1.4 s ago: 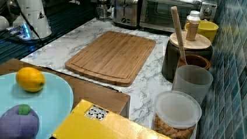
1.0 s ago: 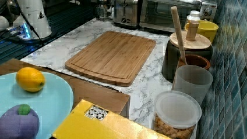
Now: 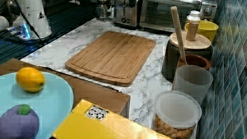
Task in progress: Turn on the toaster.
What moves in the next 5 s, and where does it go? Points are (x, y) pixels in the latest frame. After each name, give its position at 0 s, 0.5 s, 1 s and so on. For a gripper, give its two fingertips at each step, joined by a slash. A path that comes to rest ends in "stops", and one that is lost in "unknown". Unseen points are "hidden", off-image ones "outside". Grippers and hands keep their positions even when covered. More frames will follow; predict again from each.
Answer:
robot gripper: outside outside outside outside outside outside outside (116, 8)/(118, 9) (115, 12)/(116, 13) (112, 17)/(114, 18) (109, 22)/(111, 23)

